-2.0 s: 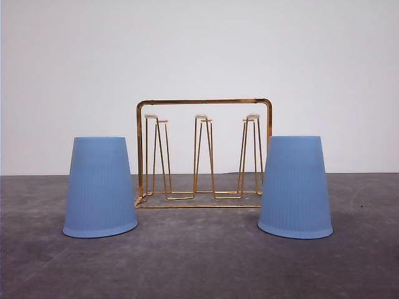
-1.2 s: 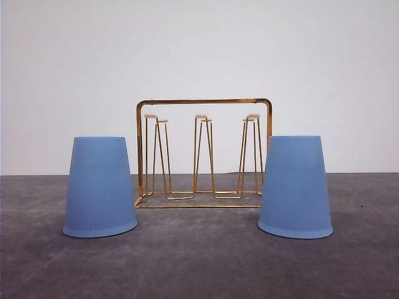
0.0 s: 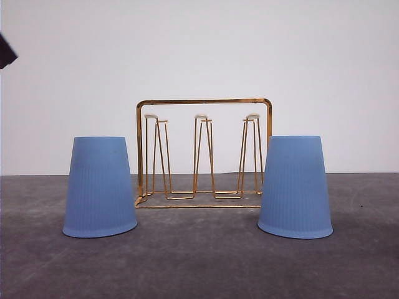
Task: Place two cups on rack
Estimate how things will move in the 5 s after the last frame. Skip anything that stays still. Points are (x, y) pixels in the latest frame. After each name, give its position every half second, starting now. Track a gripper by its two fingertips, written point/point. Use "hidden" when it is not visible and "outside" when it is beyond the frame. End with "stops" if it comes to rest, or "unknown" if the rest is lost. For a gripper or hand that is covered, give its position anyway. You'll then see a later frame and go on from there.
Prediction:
blue ribbed cup: (100, 189) (100, 189) (100, 189) (100, 180) (101, 135) (118, 75) (139, 108) (148, 144) (150, 149) (150, 149) (145, 149)
robot's left gripper: (12, 53)/(30, 39) (71, 104)/(98, 91) (102, 172)/(132, 165) (115, 177)/(128, 174) (109, 112)/(123, 107) (126, 56)/(140, 51) (145, 129)/(162, 124) (137, 149)/(165, 143) (103, 99)/(126, 89) (22, 147)/(54, 131) (9, 134)/(42, 116)
robot's right gripper: (398, 57)/outside (392, 44)/outside (391, 41)/outside (391, 41)/outside (390, 41)/outside (390, 41)/outside (390, 41)/outside (390, 41)/outside (389, 40)/outside (345, 75)/(366, 86) (279, 145)/(310, 150)

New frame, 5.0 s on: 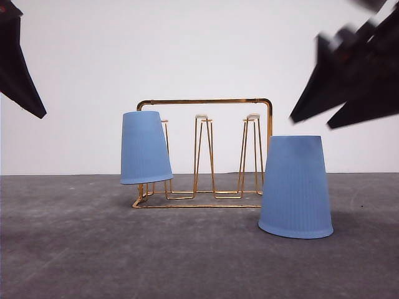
blue ribbed cup: (295, 189) (296, 189) (291, 123) (270, 101) (258, 125) (255, 148) stops
robot's left gripper: (9, 134)/(41, 117) (9, 134)/(42, 116) (9, 133)/(42, 115) (9, 133)/(42, 115) (7, 134)/(40, 116) (6, 134)/(40, 116) (6, 134)/(40, 116) (7, 133)/(39, 118) (36, 111)/(36, 111) (31, 103)/(31, 103) outside
robot's right gripper: (292, 117)/(322, 125) (276, 186)/(297, 189) (269, 124)/(286, 131) (250, 62)/(266, 67) (235, 143)/(255, 146) (240, 127)/(270, 134) (292, 98)/(323, 108) (336, 138)/(371, 151) (351, 145)/(353, 146) (351, 144)/(352, 145) (340, 127)/(341, 128)

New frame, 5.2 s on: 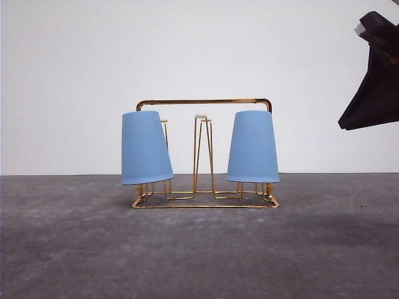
robot's right gripper: (337, 122)/(339, 122) (332, 112)/(334, 113) (357, 82)/(358, 83) outside outside stops

